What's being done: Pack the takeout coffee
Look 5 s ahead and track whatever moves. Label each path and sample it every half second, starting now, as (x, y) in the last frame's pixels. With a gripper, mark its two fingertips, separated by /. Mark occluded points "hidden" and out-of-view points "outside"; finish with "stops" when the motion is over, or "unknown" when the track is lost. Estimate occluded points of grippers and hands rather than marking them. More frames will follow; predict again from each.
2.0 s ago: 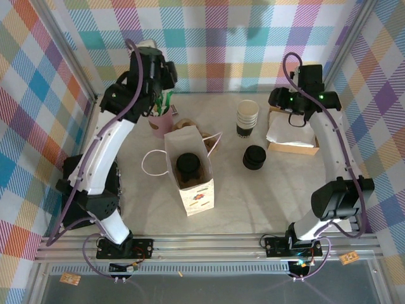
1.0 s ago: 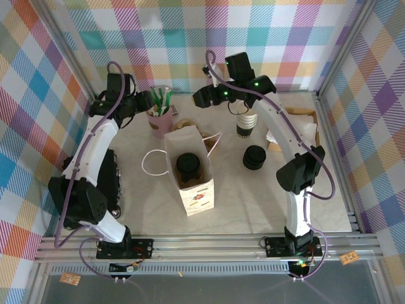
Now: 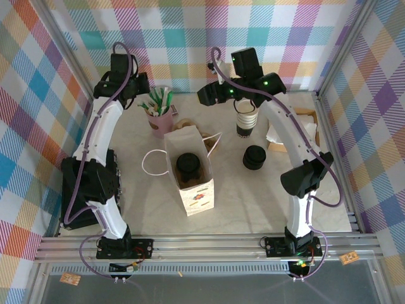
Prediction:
white wrapped straw: (152, 108) (149, 101) (148, 95) (149, 87) (151, 87) (150, 117) (157, 140) (169, 150) (180, 159) (192, 166) (200, 169)
robot's left gripper: (141, 83)/(142, 83) (133, 77)/(133, 77) (134, 73)/(134, 73) (137, 58)/(137, 58) (128, 66)/(128, 66) (125, 97)/(126, 97) (131, 120)/(131, 120) (155, 130)/(155, 130) (171, 132)/(171, 132) (190, 143)/(191, 144) (191, 149)/(203, 155)
robot's right gripper: (198, 97)/(208, 92) (201, 99)/(212, 93) (213, 108)/(225, 101) (215, 111)/(227, 104) (222, 117)/(234, 114) (232, 130)/(243, 128) (243, 142)/(254, 139) (243, 141)/(254, 139) (241, 136)/(252, 136) stops

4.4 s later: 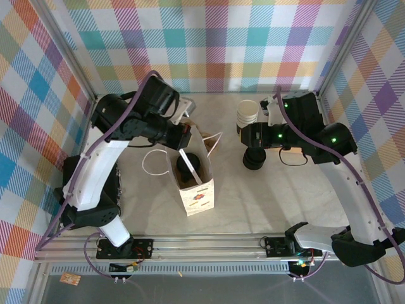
white wrapped straw: (190, 165) (200, 169) stops
robot's left gripper: (187, 140)/(187, 140) (191, 150)/(203, 156) (184, 131)/(199, 137) (215, 109)/(230, 113) (239, 130)/(253, 137) (241, 128)/(256, 135) (244, 125)/(260, 131) (230, 116)/(247, 122) (222, 113)/(239, 117) (218, 111)/(235, 115) (217, 112)/(234, 116)
robot's right gripper: (241, 135)/(252, 135) (241, 136)/(252, 137) (242, 131)/(256, 133) (270, 134)/(287, 141) (297, 152)/(313, 162) (299, 126)/(314, 136) (296, 116)/(309, 124) (286, 125)/(298, 131) (288, 131)/(291, 132) (285, 126)/(299, 131) (287, 135)/(290, 137)

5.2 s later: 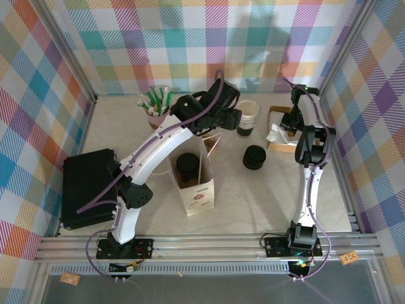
white paper napkin: (290, 130) (290, 129) (290, 129) (290, 129) (290, 129) (290, 129) (290, 129) (287, 125) (271, 108) (256, 92) (242, 88)
robot's left gripper: (216, 112)/(233, 117) (214, 112)/(231, 117) (213, 114)/(230, 118) (213, 114)/(230, 117) (213, 114)/(230, 117) (213, 114)/(230, 118) (213, 114)/(230, 118) (212, 113)/(229, 116) (209, 111)/(229, 112) (226, 123)/(241, 116) (247, 122)/(254, 112)
robot's right gripper: (289, 135)/(289, 136) (293, 126)/(294, 126) (292, 125)/(292, 125) (283, 127)/(296, 132) (287, 133)/(291, 135) (288, 133)/(292, 134) (292, 131)/(292, 131) (297, 123)/(297, 124) (287, 108)/(288, 108) (252, 89)/(253, 90) (258, 80)/(258, 80)

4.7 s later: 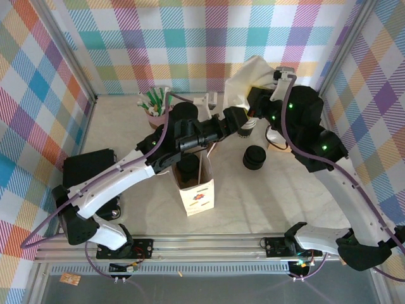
white paper napkin: (249, 85) (236, 91) (223, 96) (202, 109) (192, 130) (191, 148) (188, 156) (186, 150) (181, 139) (176, 127) (178, 128)
robot's left gripper: (238, 124)/(250, 115) (243, 124)/(250, 116) (213, 119)/(217, 113) (171, 121)/(176, 116) (124, 121)/(141, 125) (172, 138)/(189, 149) (180, 131)/(189, 138) (182, 128)/(182, 129) (169, 119)/(169, 119) (169, 112)/(169, 112) (180, 110)/(180, 110)
robot's right gripper: (251, 88)/(251, 88) (252, 77)/(253, 77) (228, 88)/(228, 88) (208, 105)/(208, 105) (197, 129)/(197, 129) (186, 150)/(186, 150) (185, 156)/(185, 156) (187, 154)/(187, 154) (175, 162)/(186, 140) (167, 153)/(181, 130) (167, 147)/(177, 123)

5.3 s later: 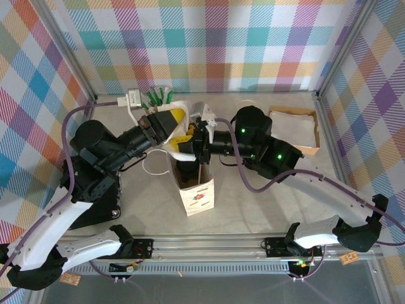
white paper napkin: (178, 130) (182, 137) (184, 149) (185, 161) (186, 166) (186, 168) stops
robot's left gripper: (183, 111)/(183, 111) (157, 111)/(164, 109) (113, 117)/(132, 117) (120, 121)/(141, 120) (125, 121)/(146, 121) (124, 122)/(147, 123) (114, 125)/(137, 125) (115, 125)/(138, 125) (130, 116)/(156, 117) (182, 111)/(205, 117) (196, 104)/(219, 110)
robot's right gripper: (171, 142)/(172, 137) (180, 146)/(180, 145) (183, 163)/(184, 163) (183, 174)/(190, 167) (184, 180)/(193, 168) (172, 161)/(182, 152) (183, 167)/(187, 163) (191, 176)/(196, 173) (199, 146)/(209, 139) (275, 123)/(292, 126) (284, 124)/(300, 131)

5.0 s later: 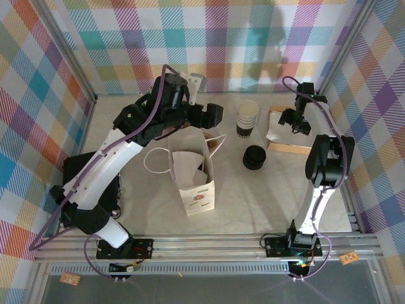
white paper napkin: (292, 129) (292, 129) (289, 129) (290, 128) (290, 126) (288, 119) (271, 112) (263, 115) (261, 119) (259, 121) (256, 124)
robot's left gripper: (196, 104)/(219, 110) (195, 105)/(218, 110) (194, 108)/(217, 112) (193, 109)/(216, 113) (191, 109)/(215, 114) (191, 107)/(214, 112) (213, 103)/(235, 116) (237, 120)/(255, 141) (232, 142)/(240, 156) (228, 148)/(228, 148) (212, 143)/(220, 155)
robot's right gripper: (284, 124)/(300, 131) (285, 126)/(300, 133) (289, 130)/(295, 133) (292, 130)/(295, 131) (293, 130)/(294, 130) (299, 113)/(300, 114) (282, 112)/(282, 113) (266, 114)/(266, 114) (270, 120)/(271, 120) (271, 125)/(272, 125) (259, 120)/(259, 120)

